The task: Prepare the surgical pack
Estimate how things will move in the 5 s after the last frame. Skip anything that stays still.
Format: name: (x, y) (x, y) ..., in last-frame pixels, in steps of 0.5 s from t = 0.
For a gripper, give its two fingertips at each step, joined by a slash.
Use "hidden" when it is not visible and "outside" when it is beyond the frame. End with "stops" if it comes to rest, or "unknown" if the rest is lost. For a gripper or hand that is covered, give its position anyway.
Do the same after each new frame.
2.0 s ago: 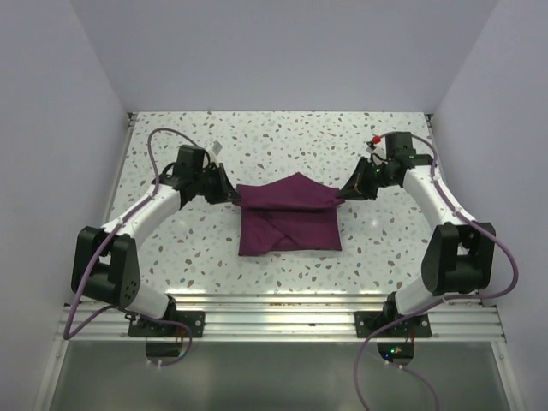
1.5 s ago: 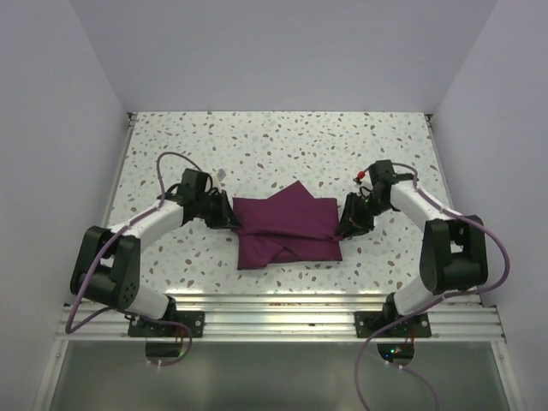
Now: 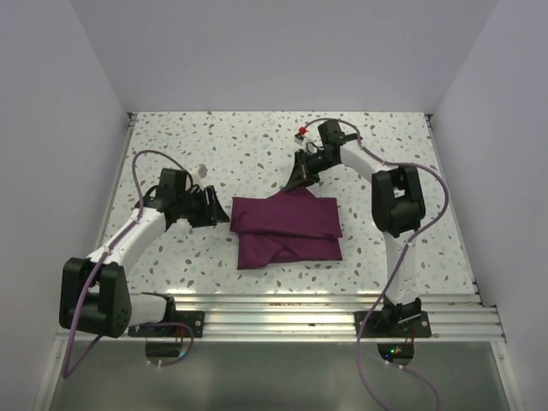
purple cloth-wrapped surgical pack: (287, 229) (287, 230) (287, 231) (286, 236) (286, 236) (286, 236) (287, 236) (288, 235) (288, 235) (285, 233) (274, 223)
robot's left gripper: (217, 222)/(229, 219) (215, 219)/(226, 216) (219, 222)/(229, 218) (219, 220)/(232, 214) (222, 223)/(235, 217) (232, 234)/(239, 229) (236, 237)/(236, 237) (227, 248)/(235, 244) (214, 224)/(221, 221) (214, 222)/(223, 219) (208, 222)/(223, 219)
robot's right gripper: (286, 190)/(286, 190) (290, 195)/(291, 195) (298, 225)/(298, 225) (301, 261)/(317, 260) (327, 221)/(347, 226) (331, 231)/(344, 235) (340, 228)/(341, 228) (339, 234)/(353, 239) (348, 266)/(348, 266) (328, 268)/(328, 268) (307, 221)/(307, 221)

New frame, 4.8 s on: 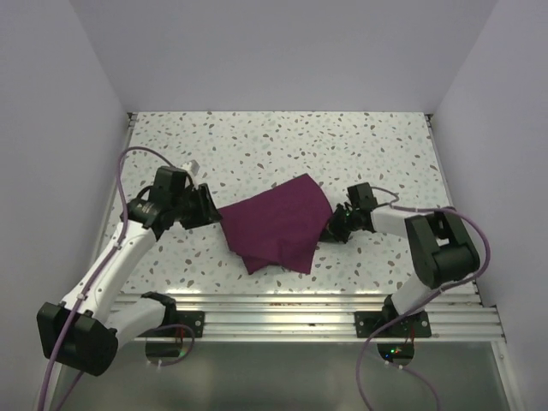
purple cloth-wrapped surgical pack: (277, 226) (266, 215) (265, 215) (265, 215) (265, 215) (265, 215) (265, 214) (265, 212) stops
robot's left gripper: (210, 221)/(222, 218) (241, 222)/(259, 225) (259, 225)/(280, 230) (263, 233)/(285, 240) (261, 235)/(283, 245) (265, 235)/(282, 243) (272, 235)/(273, 236) (271, 232)/(272, 233) (269, 232)/(276, 234) (273, 233)/(273, 233) (272, 226)/(272, 226)
robot's right gripper: (314, 238)/(314, 238) (310, 205)/(317, 209) (311, 237)/(331, 248) (302, 239)/(319, 253) (306, 248)/(324, 262) (306, 247)/(323, 261) (304, 242)/(322, 256) (296, 229)/(306, 237) (294, 229)/(304, 237) (294, 229)/(303, 236) (295, 231)/(297, 232)

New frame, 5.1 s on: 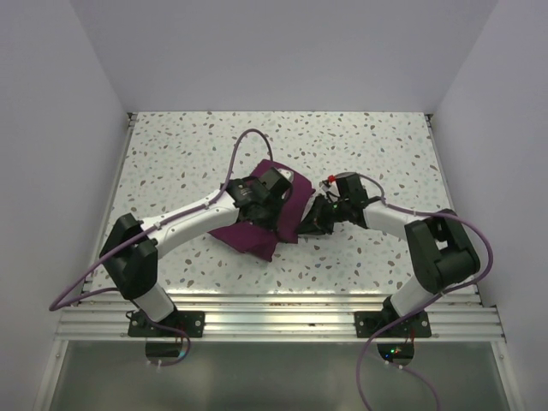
robot's left gripper: (272, 226)/(272, 226) (275, 226)/(275, 226) (276, 228)/(276, 228) (276, 230)/(276, 230) (276, 230)/(276, 230) (277, 231)/(277, 231) (279, 234)/(279, 234) (279, 235)/(279, 235) (279, 235)/(279, 235) (277, 236)/(277, 236) (273, 235)/(282, 239)
robot's right gripper: (295, 231)/(296, 232) (279, 229)/(279, 230) (263, 223)/(263, 223) (277, 219)/(277, 219) (297, 210)/(297, 210) (292, 210)/(292, 210) (285, 200)/(285, 200) (295, 205)/(295, 205) (283, 240)/(283, 240) (267, 240)/(267, 240) (296, 225)/(296, 225)

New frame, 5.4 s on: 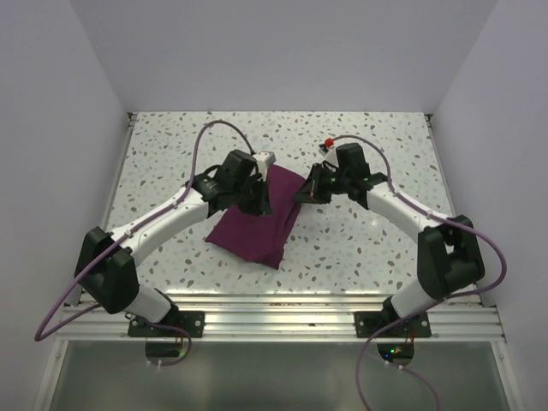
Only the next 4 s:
purple cloth-wrapped surgical pack: (259, 215) (260, 215) (260, 216) (260, 215) (264, 199) (267, 184) (268, 176) stops
robot's left gripper: (272, 213)/(272, 213) (289, 234)/(289, 234) (285, 251)/(285, 251) (289, 244)/(289, 244) (278, 245)/(278, 245) (257, 211)/(257, 211) (238, 230)/(238, 230) (228, 217)/(228, 217) (221, 201)/(221, 201)
robot's right gripper: (293, 200)/(293, 200) (282, 208)/(282, 208) (292, 212)/(292, 212) (291, 189)/(291, 189) (296, 197)/(296, 197) (295, 186)/(295, 186) (305, 189)/(305, 189) (302, 192)/(302, 192) (311, 210)/(312, 210)

